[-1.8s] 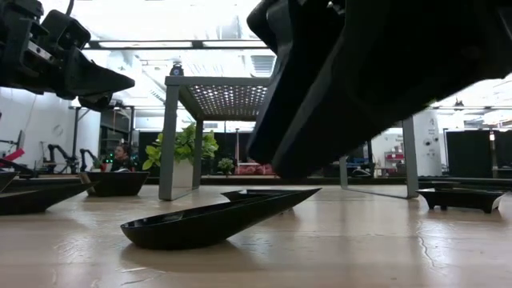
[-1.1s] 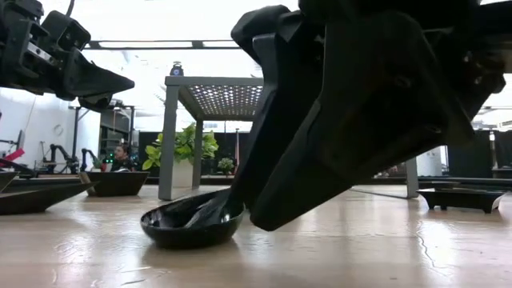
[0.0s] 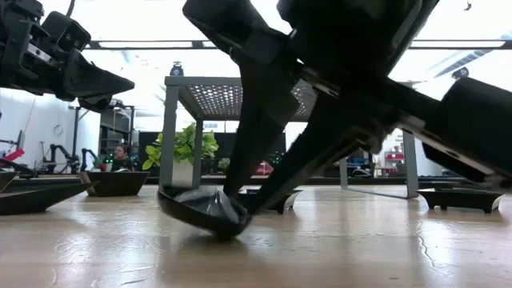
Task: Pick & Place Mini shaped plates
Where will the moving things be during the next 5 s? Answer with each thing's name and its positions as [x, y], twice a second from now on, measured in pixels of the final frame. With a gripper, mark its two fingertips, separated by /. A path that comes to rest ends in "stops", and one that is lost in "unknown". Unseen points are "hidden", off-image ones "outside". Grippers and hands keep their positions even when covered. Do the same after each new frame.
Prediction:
black teardrop plate: [204, 212] [205, 215] [206, 219] [207, 221] [207, 221] [203, 211] [192, 187] [190, 127] [251, 20] [291, 27] [319, 39]
robot's right gripper: [250, 206]/[233, 191] [263, 204]/[246, 189] [252, 203]/[234, 187] [219, 207]/[201, 189] [256, 195]/[243, 183] [242, 227]/[226, 214] [233, 228]/[223, 220] [212, 129]/[212, 129] outside [290, 16]/[290, 17] [292, 24]/[292, 24]

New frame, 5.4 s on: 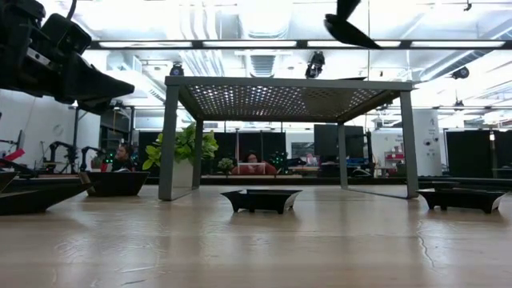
black teardrop plate: [349, 34] [347, 54] [327, 68] [320, 72] [323, 74] [324, 58] [322, 41] [356, 21] [386, 10] [380, 2] hidden
robot's left gripper: [129, 95]/[129, 95] [128, 97]/[128, 97] [128, 98]/[128, 98] [128, 98]/[128, 98] [128, 98]/[128, 98] [128, 98]/[128, 98] [128, 98]/[128, 98] [128, 98]/[128, 98] [128, 99]/[128, 99] [137, 104]/[137, 104] outside
robot's right gripper: [343, 23]/[343, 23] [340, 46]/[340, 46] [324, 62]/[324, 62] [314, 64]/[314, 64] [316, 66]/[316, 66] [319, 48]/[319, 48] [328, 35]/[328, 35] [371, 26]/[371, 26] [419, 11]/[419, 11] outside outside

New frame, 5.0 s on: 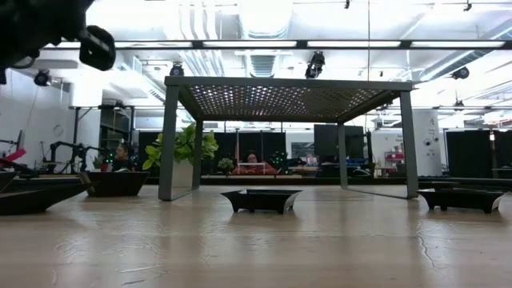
black teardrop plate: hidden [408, 1] hidden hidden hidden hidden hidden hidden [308, 3] [322, 16] [323, 39]
robot's left gripper: outside outside outside outside outside outside outside outside outside outside [323, 36]/[323, 36]

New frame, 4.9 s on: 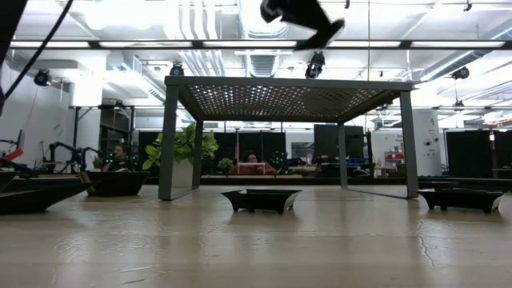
black teardrop plate: [322, 37] [327, 47] [328, 61] [328, 69] [329, 74] [329, 78] [330, 85] [330, 93] stops
robot's left gripper: [328, 24]/[328, 24] [332, 33]/[332, 33] [338, 45]/[338, 45] [335, 71]/[335, 71] [330, 75]/[330, 75] [332, 63]/[334, 63] [329, 57]/[331, 57] [322, 61]/[324, 62] [334, 52]/[336, 53] [342, 49]/[344, 51] [343, 62]/[345, 63]

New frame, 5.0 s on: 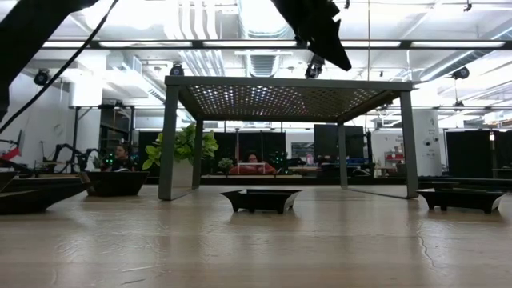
black teardrop plate: [330, 93] [330, 93] [330, 93] [326, 90] [325, 90] [323, 77] [322, 65] [322, 56] [328, 61] [328, 67] [329, 75]
robot's left gripper: [343, 62]/[345, 63] [341, 77]/[341, 80] [338, 82]/[338, 84] [334, 89]/[334, 90] [331, 92]/[331, 92] [329, 90]/[329, 90] [321, 61]/[321, 61] [326, 43]/[326, 43] [336, 48]/[336, 48] [337, 59]/[337, 59] [335, 59]/[336, 57]

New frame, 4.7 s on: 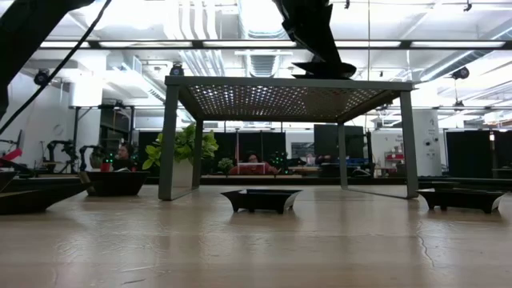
black square footed plate: [462, 200] [462, 200] [462, 200] [462, 200] [462, 200] [462, 200] [464, 199] [452, 169] [402, 98] [287, 22] [260, 53]
robot's left gripper: [334, 60]/[334, 60] [335, 48]/[337, 44] [356, 10]/outside [351, 11]/[350, 1] outside outside outside outside outside outside outside
robot's right gripper: outside outside outside outside outside outside/[500, 142] outside/[493, 196] [499, 210]/[497, 209] [424, 89]/[423, 89] [283, 12]/[283, 12] [258, 48]/[258, 48]

